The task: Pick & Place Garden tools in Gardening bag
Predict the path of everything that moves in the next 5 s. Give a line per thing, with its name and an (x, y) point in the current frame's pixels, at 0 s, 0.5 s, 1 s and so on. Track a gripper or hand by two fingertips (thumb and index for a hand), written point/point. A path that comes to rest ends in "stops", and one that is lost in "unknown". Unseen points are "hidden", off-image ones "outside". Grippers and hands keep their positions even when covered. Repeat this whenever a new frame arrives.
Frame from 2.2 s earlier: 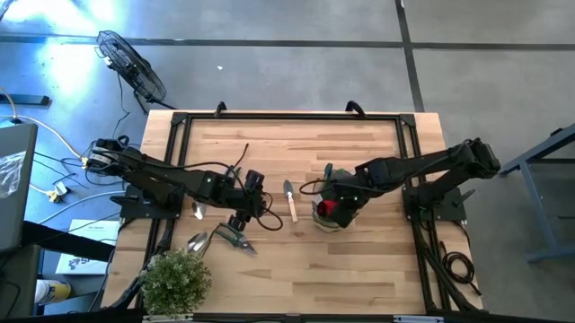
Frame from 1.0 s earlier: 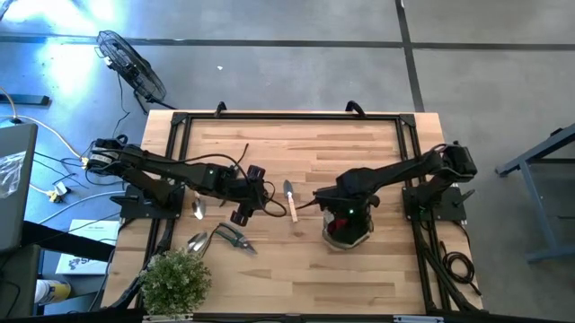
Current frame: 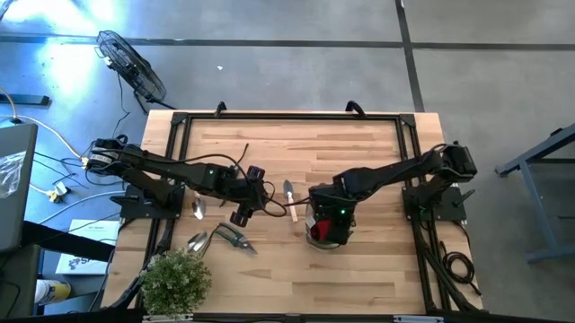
robot's left gripper: (266, 193)/(260, 208) (266, 193)/(260, 208) (264, 192)/(259, 207) (280, 200)/(270, 211) (289, 211)/(277, 219) (296, 203)/(285, 207) (300, 208)/(288, 211) (303, 211)/(292, 213) (303, 212)/(292, 214) (296, 211)/(293, 212) (290, 203)/(288, 204)
robot's right gripper: (337, 233)/(337, 233) (334, 241)/(334, 241) (326, 235)/(326, 235) (323, 258)/(323, 258) (321, 256)/(320, 256) (319, 252)/(319, 251) (314, 247)/(314, 247) (315, 249)/(315, 248) stops

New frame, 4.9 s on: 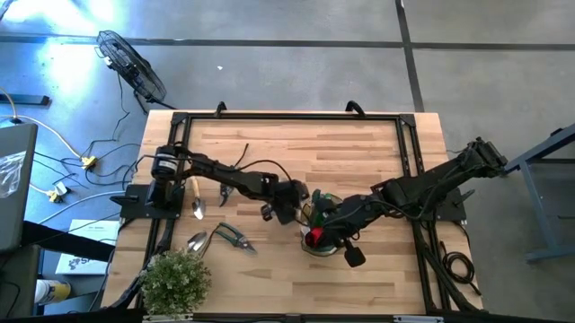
narrow trowel with wooden handle: (290, 202) (280, 188) (268, 197) (294, 185) (315, 190) (320, 191) (322, 196) (323, 202) (321, 208) stops
human hand: outside outside outside outside outside outside (516, 127)/(509, 135) (504, 105)/(497, 114) (533, 45)/(529, 55) (546, 14)/(545, 23) (528, 13)/(529, 20)
robot's left gripper: (293, 206)/(291, 208) (282, 185)/(281, 187) (279, 202)/(277, 205) (295, 179)/(293, 182) (319, 185)/(318, 188) (323, 184)/(323, 187) (328, 190)/(327, 193) (328, 198)/(327, 200) (327, 202)/(327, 204) (327, 205)/(326, 208) (326, 206)/(325, 211)
robot's right gripper: (314, 250)/(314, 250) (318, 258)/(318, 258) (326, 256)/(326, 256) (326, 240)/(326, 240) (326, 229)/(326, 229) stops

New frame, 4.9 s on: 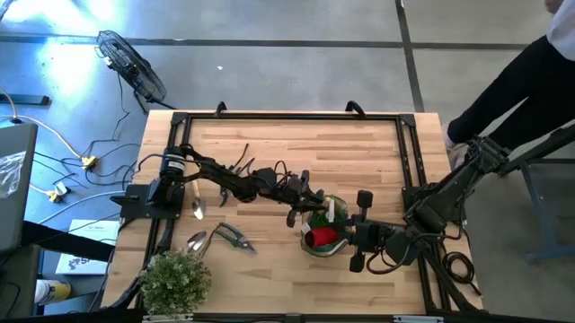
human hand: (548, 4)/(550, 12) (464, 32)/(462, 39) (447, 11)/(447, 18) outside outside outside outside outside outside outside outside
robot's left gripper: (326, 206)/(326, 209) (327, 204)/(324, 213) (324, 199)/(319, 208) (290, 183)/(287, 191) (240, 168)/(244, 175) (233, 168)/(238, 174) (234, 175)/(239, 181) (234, 173)/(239, 179) (234, 174)/(239, 180) (234, 174)/(239, 180) (238, 178)/(239, 180)
robot's right gripper: (326, 225)/(326, 225) (326, 227)/(326, 227) (326, 228)/(326, 228) (328, 227)/(328, 227) (324, 217)/(324, 217) (320, 215)/(320, 215) (320, 219)/(320, 218) (321, 220)/(321, 220) stops

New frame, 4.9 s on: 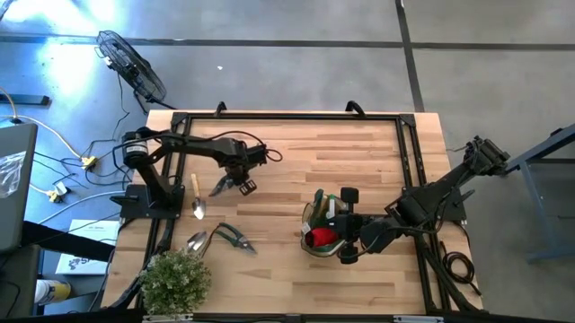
dark-handled pruning shears: (232, 176) (232, 176) (233, 175) (234, 171) (242, 170) (261, 182) (272, 195) (277, 204) (276, 215) (280, 220) (282, 219)
robot's left gripper: (238, 178)/(239, 179) (238, 177)/(239, 179) (240, 178)/(241, 180) (242, 172)/(243, 174) (251, 170)/(251, 172) (275, 186)/(275, 188) (278, 204)/(276, 206) (275, 207)/(273, 209) (272, 223)/(269, 225) (278, 223)/(276, 225) (280, 224)/(278, 226)
robot's right gripper: (319, 224)/(319, 224) (319, 224)/(319, 224) (318, 221)/(318, 221) (313, 212)/(313, 212) (311, 205)/(311, 205) (312, 210)/(312, 209) (306, 226)/(306, 226) (297, 219)/(297, 210) (292, 215)/(293, 191) (282, 227)/(280, 202) (282, 224)/(280, 200)

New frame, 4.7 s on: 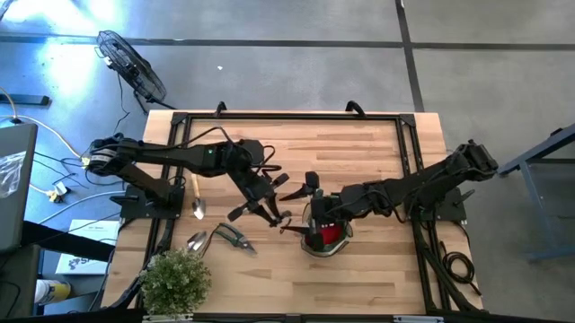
dark-handled pruning shears: (282, 220) (283, 219) (283, 218) (285, 218) (287, 219) (295, 221) (314, 226) (330, 221) (343, 210) (348, 207) (342, 202)
robot's left gripper: (280, 224)/(277, 226) (280, 224)/(278, 226) (280, 224)/(278, 226) (281, 223)/(279, 225) (285, 220)/(273, 230) (290, 212)/(279, 224) (291, 201)/(284, 214) (289, 199)/(282, 211) stops
robot's right gripper: (281, 225)/(280, 200) (281, 222)/(280, 198) (283, 219)/(282, 202) (282, 211)/(282, 207) (282, 211)/(282, 207) (290, 229)/(289, 225) (312, 229)/(312, 225) (335, 218)/(336, 214) (344, 203)/(346, 200) (354, 192)/(357, 190) (350, 184)/(352, 182)

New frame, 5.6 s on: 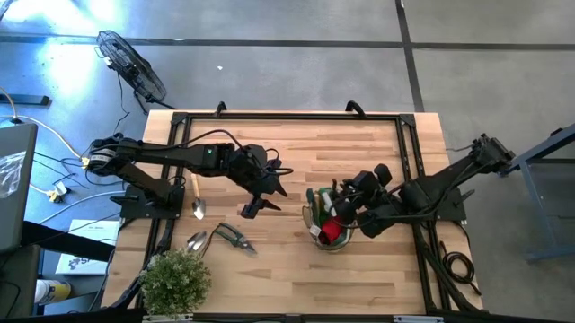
green and beige gardening bag: (330, 222) (328, 216) (331, 219) (334, 226) (332, 236) (333, 244) (334, 251) stops
narrow trowel with wooden handle: (318, 206) (315, 206) (317, 211) (319, 218) (317, 228) (320, 233) (323, 238) stops
dark-handled pruning shears: (335, 199) (329, 197) (332, 203) (334, 211) (330, 219) (332, 224) (334, 229) (335, 232) stops
robot's left gripper: (287, 198)/(281, 210) (286, 198)/(280, 210) (286, 198)/(280, 210) (286, 198)/(280, 210) (287, 198)/(281, 210) (286, 198)/(280, 210) (286, 196)/(281, 209) (281, 202)/(274, 214) stops
robot's right gripper: (341, 182)/(343, 179) (332, 179)/(335, 177) (329, 191)/(331, 188) (339, 193)/(341, 191) (331, 204)/(332, 201) (335, 203)/(337, 201) (336, 215)/(337, 212) (332, 231)/(332, 227) (326, 246)/(325, 242) (324, 249)/(322, 246) (321, 259)/(320, 255)

